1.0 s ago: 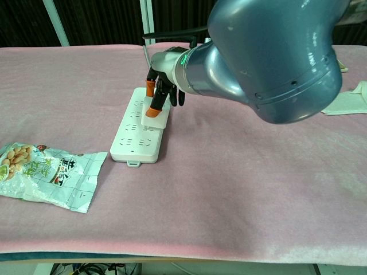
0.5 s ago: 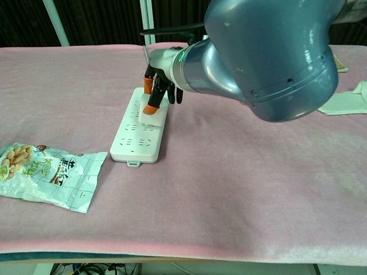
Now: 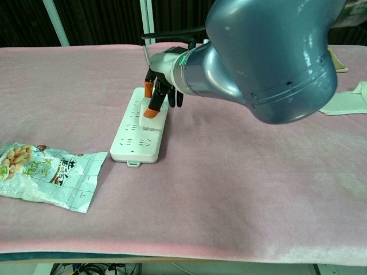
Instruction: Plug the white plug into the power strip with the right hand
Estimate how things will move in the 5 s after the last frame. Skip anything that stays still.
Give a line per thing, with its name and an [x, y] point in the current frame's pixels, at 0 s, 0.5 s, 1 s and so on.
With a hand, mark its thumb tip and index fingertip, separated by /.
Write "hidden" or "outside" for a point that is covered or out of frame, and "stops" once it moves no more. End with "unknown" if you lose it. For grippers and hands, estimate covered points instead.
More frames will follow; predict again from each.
white plug: [154, 113] [155, 116] [147, 115] [147, 116] [147, 117] [144, 117] [150, 119] [146, 119] [145, 119] [150, 119] [150, 117]
robot hand: [147, 115]/[148, 97] [148, 119]/[149, 101] [141, 119]/[139, 100] [140, 121]/[138, 102] [141, 124]/[139, 103] [139, 128]/[136, 104] [144, 130]/[142, 107] [142, 132]/[138, 108] [142, 133]/[136, 109] [145, 127]/[142, 104] [152, 107]/[146, 88]

